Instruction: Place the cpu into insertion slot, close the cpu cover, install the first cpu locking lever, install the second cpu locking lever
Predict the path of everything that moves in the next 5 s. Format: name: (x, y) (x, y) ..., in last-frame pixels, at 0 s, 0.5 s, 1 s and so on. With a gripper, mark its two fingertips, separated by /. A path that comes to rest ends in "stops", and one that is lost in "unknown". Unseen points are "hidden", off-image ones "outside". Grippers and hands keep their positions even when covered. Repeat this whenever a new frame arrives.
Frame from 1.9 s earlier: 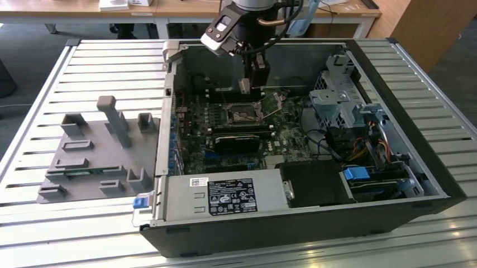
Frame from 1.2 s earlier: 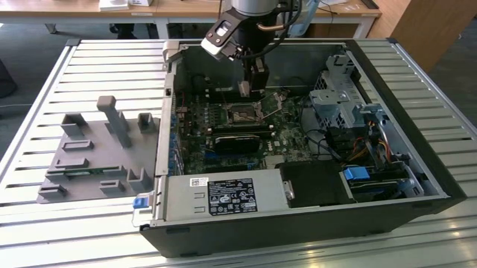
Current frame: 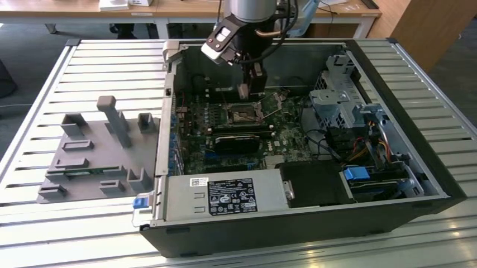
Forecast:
silver square CPU: (249, 92) (248, 93) (248, 94) (248, 95) (248, 96) (248, 97) (247, 98) (247, 100) stops
gripper: (253, 105)/(249, 91) (252, 106)/(248, 93) (252, 108)/(248, 94) (252, 109)/(248, 95) (252, 110)/(248, 96) (251, 111)/(247, 98) (251, 112)/(247, 98) (251, 113)/(247, 100) stops

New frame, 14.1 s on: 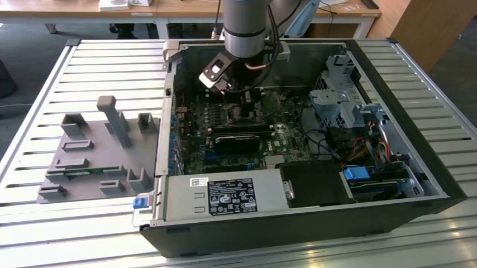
gripper: (245, 121)/(243, 110) (245, 118)/(243, 112) (244, 114)/(244, 114) (244, 114)/(244, 114) (244, 114)/(244, 113) (244, 113)/(244, 113) (244, 113)/(244, 112) (244, 112)/(244, 112) (244, 111)/(244, 111) (245, 109)/(245, 109) (245, 105)/(245, 105)

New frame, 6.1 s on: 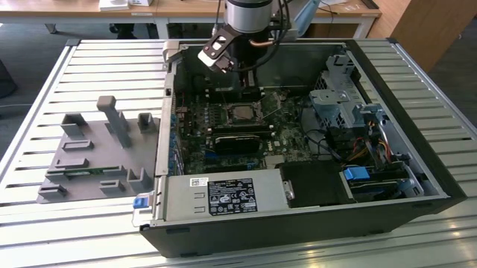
gripper: (246, 103)/(246, 103) (246, 102)/(246, 102) (246, 99)/(246, 99) (246, 98)/(246, 98) (249, 98)/(249, 98) (252, 98)/(252, 97) (254, 97)/(254, 97) (258, 97)/(258, 97) (261, 97)/(261, 97) (263, 97)/(263, 97) (267, 97)/(267, 97)

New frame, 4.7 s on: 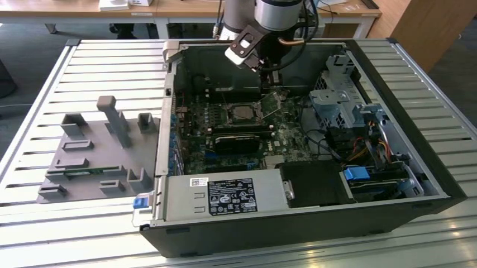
gripper: (264, 97)/(264, 97) (268, 98)/(268, 98) (272, 98)/(272, 98) (273, 100)/(273, 99) (275, 100)/(274, 100) (277, 100)/(277, 100) (279, 100)/(279, 100) (280, 100)/(280, 99) stops

